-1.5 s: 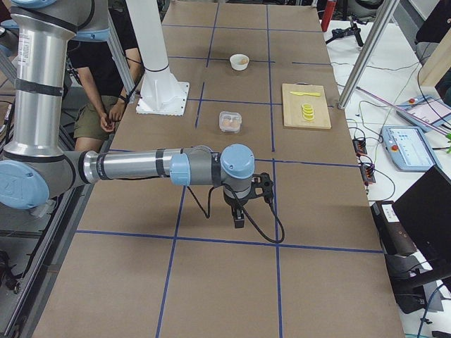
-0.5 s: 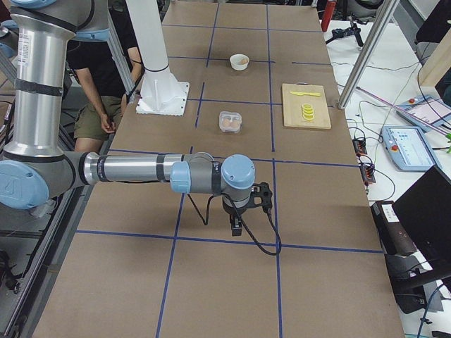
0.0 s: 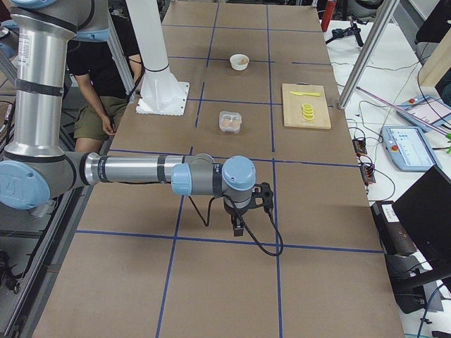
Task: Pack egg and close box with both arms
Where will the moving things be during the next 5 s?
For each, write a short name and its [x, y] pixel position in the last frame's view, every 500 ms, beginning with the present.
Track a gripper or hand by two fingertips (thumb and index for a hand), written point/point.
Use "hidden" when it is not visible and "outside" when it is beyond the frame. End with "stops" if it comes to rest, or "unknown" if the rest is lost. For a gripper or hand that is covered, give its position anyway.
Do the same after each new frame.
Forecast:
human hand on the left: [114, 129]/[113, 134] [115, 129]/[113, 134] [115, 128]/[113, 134] [116, 128]/[114, 134] [117, 125]/[116, 131] [122, 114]/[121, 120] [124, 112]/[123, 119] [124, 110]/[123, 117] stops
robot's left gripper: [256, 0]/[255, 4] [253, 14]/[255, 15] [248, 26]/[256, 25] [244, 36]/[255, 35] [242, 47]/[255, 47] [239, 55]/[251, 54] [239, 58]/[251, 57] [238, 60]/[250, 60] [237, 62]/[247, 62] stops

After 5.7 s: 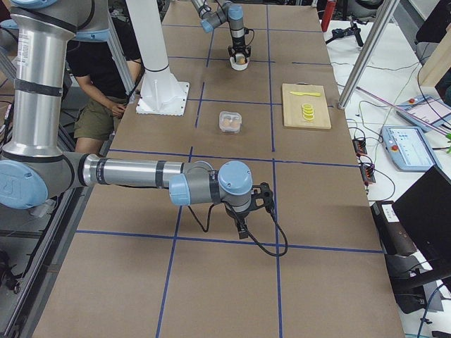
brown egg: [242, 61] [242, 60] [242, 60] [242, 59] [243, 60] [242, 65] [240, 74] [238, 85] [236, 94] [235, 104] [233, 109]
human hand on the left: [125, 108]/[123, 115] [121, 117]/[119, 124] [116, 127]/[114, 133] stops
robot's left gripper: [235, 64]/[245, 65] [236, 65]/[245, 65] [237, 65]/[243, 65] [238, 59]/[244, 59] [241, 60]/[246, 61] [242, 69]/[247, 70] [239, 75]/[243, 77] [237, 87]/[239, 90] [239, 96]/[239, 99] [234, 105]/[233, 109] [231, 111]/[230, 114]
robot's right gripper: [237, 209]/[242, 233] [237, 209]/[242, 233] [237, 209]/[242, 233] [236, 209]/[241, 234] [236, 209]/[241, 233] [236, 209]/[241, 233] [234, 210]/[239, 234] [234, 210]/[238, 234] [233, 213]/[237, 238] stops

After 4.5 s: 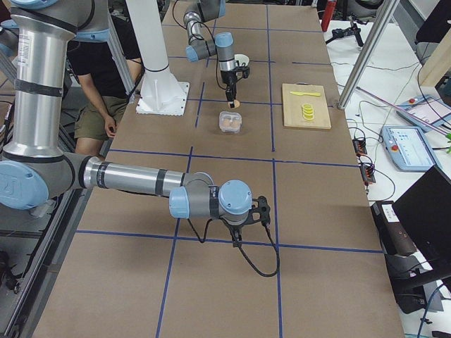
brown egg: [235, 104] [233, 109] [233, 113] [233, 117] [233, 118] [233, 118] hidden hidden [232, 117] hidden hidden
robot's left gripper: [234, 105]/[233, 109] [231, 111]/[230, 114] [231, 113]/[229, 117] [231, 111]/[228, 117] [241, 106]/[239, 111] [259, 86]/[256, 91] [262, 63]/[258, 67] [266, 49]/[261, 53] [267, 45]/[262, 50] [268, 42]/[263, 47] [270, 25]/[265, 29]
robot's right gripper: [232, 214]/[236, 239] [231, 216]/[234, 240] [231, 217]/[234, 242] [231, 218]/[234, 242] [231, 217]/[234, 242] [243, 198]/[245, 221] [252, 158]/[251, 177] [235, 124]/[234, 140] [233, 103]/[231, 118] [246, 111]/[246, 127] [258, 153]/[260, 171]

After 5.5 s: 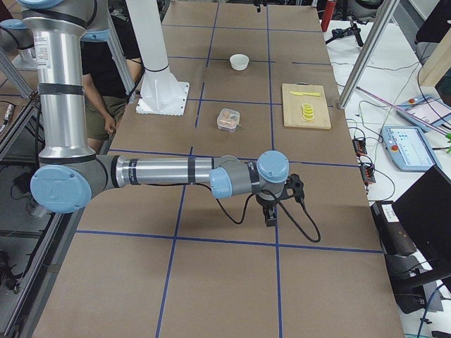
robot's left gripper: [263, 9]/[257, 15] outside/[250, 6] [255, 0]/[251, 7] [251, 1]/[249, 7] stops
robot's right gripper: [262, 200]/[267, 223] [257, 215]/[263, 241] [257, 214]/[263, 240] [252, 218]/[258, 244] [250, 219]/[255, 246] [243, 216]/[248, 243] [240, 217]/[245, 243] [239, 208]/[246, 232] [237, 205]/[245, 229] [237, 205]/[245, 228] [239, 202]/[247, 225]

